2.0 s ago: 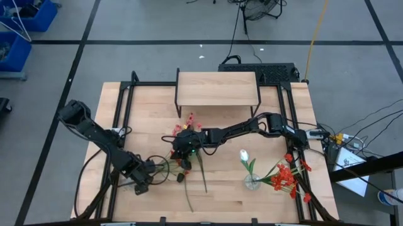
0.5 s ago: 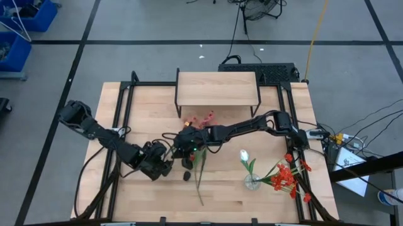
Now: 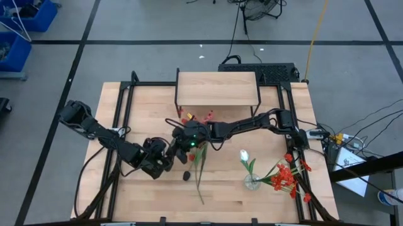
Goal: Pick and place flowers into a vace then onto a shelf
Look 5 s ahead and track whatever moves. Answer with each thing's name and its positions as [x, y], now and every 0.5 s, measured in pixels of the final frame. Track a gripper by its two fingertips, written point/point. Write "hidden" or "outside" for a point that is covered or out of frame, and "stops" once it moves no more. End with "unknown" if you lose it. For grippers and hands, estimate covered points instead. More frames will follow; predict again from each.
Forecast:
red flower bunch: [176, 136] [171, 127] [166, 123] [168, 124] [170, 125] [171, 125] [173, 126] [174, 128] [172, 133] [172, 137] [175, 137]
clear glass vase: [161, 159] [156, 151] [153, 146] [160, 149] [165, 150] [167, 150] [170, 151] [171, 151] [173, 154] [173, 156] [175, 157]
robot's left gripper: [166, 146]/[175, 154] [164, 140]/[173, 147] [158, 137]/[167, 143] [161, 139]/[171, 146] [168, 140]/[177, 148] [172, 141]/[181, 149] [173, 142]/[181, 150] [175, 143]/[183, 152] [175, 142]/[184, 151] [176, 139]/[185, 149] [181, 142]/[190, 152]
robot's right gripper: [166, 153]/[166, 153] [164, 155]/[164, 153] [165, 151]/[165, 149] [172, 134]/[173, 133] [171, 133]/[172, 132] [171, 140]/[172, 139] [172, 138]/[172, 136] [171, 136]/[172, 134] [172, 148]/[172, 148] [174, 154]/[174, 154] [173, 148]/[173, 148]

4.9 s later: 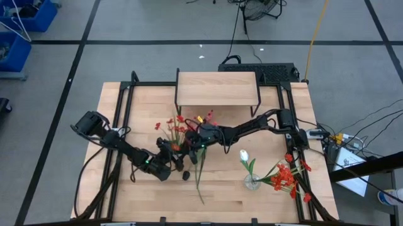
robot's left gripper: [180, 141]/[189, 152] [182, 141]/[192, 152] [185, 145]/[195, 151] [184, 145]/[193, 154] [185, 147]/[193, 158] [183, 143]/[191, 157] [185, 148]/[192, 162] [184, 149]/[192, 162] [181, 152]/[187, 166] [170, 156]/[177, 168] [165, 165]/[170, 177]
robot's right gripper: [174, 149]/[174, 149] [173, 146]/[173, 146] [173, 142]/[173, 142] [174, 145]/[174, 145] [175, 147]/[175, 147] [175, 146]/[175, 146] [175, 148]/[174, 145] [176, 155]/[175, 145] [182, 158]/[180, 147] [184, 159]/[183, 149] [197, 162]/[195, 151]

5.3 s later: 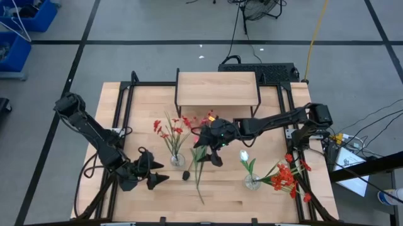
black tulip: [195, 158] [195, 158] [195, 158] [195, 158] [195, 158] [196, 158] [197, 158] [198, 158] [199, 159] [203, 164] [201, 158]
robot's right gripper: [196, 161]/[193, 148] [193, 157]/[193, 144] [202, 170]/[196, 158] [192, 173]/[187, 161] [194, 172]/[190, 163] [192, 167]/[191, 162] [189, 162]/[189, 162] [192, 166]/[191, 165] [190, 172]/[188, 163] [191, 169]/[190, 168] [184, 159]/[184, 159]

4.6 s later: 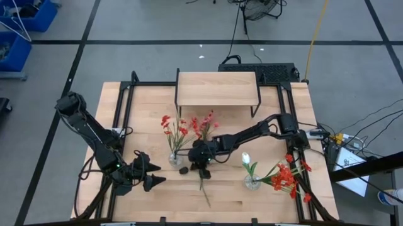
black tulip: [204, 166] [200, 156] [184, 146] [176, 143] [167, 140] [162, 138] [158, 136] [156, 135] stops
robot's left gripper: [161, 169]/[166, 180] [160, 168]/[166, 179] [161, 167]/[166, 178] [163, 167]/[168, 177] [163, 171]/[168, 180] [163, 170]/[168, 179] [163, 169]/[168, 178] [163, 168]/[168, 178] [162, 170]/[168, 179] [154, 180]/[158, 189] [150, 175]/[154, 182]
robot's right gripper: [189, 168]/[189, 168] [183, 157]/[183, 157] [172, 139]/[172, 139] [167, 127]/[167, 127] [152, 136]/[152, 136] [154, 130]/[154, 130] [145, 129]/[145, 129] stops

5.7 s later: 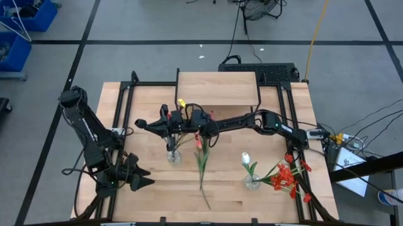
red flower bunch: [178, 134] [178, 134] [178, 134] [178, 135] [179, 136] [180, 137] [180, 138] [180, 139] [182, 138] [185, 138] [186, 137]
clear glass vase: [174, 157] [174, 157] [174, 157] [175, 157] [179, 158] [185, 160] stops
black tulip: [156, 132] [156, 132] [155, 137] [155, 141] [159, 145] [163, 148] [164, 149] [165, 152] stops
robot's left gripper: [151, 175]/[155, 182] [150, 174]/[154, 182] [150, 173]/[154, 181] [154, 160]/[157, 166] [157, 153]/[161, 160] stops
robot's right gripper: [146, 127]/[146, 127] [146, 125]/[146, 125] [144, 131]/[144, 131] [144, 140]/[144, 140] [149, 144]/[149, 144] [153, 145]/[153, 145] [153, 145]/[152, 144] [154, 153]/[152, 147] [155, 153]/[152, 145] [154, 157]/[152, 149] [155, 156]/[153, 147]

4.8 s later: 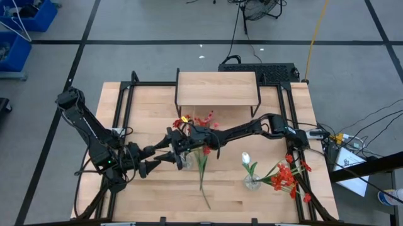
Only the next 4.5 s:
robot's right gripper: [154, 158]/[152, 149] [156, 150]/[154, 140] [177, 148]/[176, 138] [192, 168]/[192, 164] [195, 164]/[196, 156] [192, 164]/[193, 155] [192, 159]/[192, 150] [193, 162]/[192, 153] [187, 165]/[187, 156] [186, 166]/[186, 157]

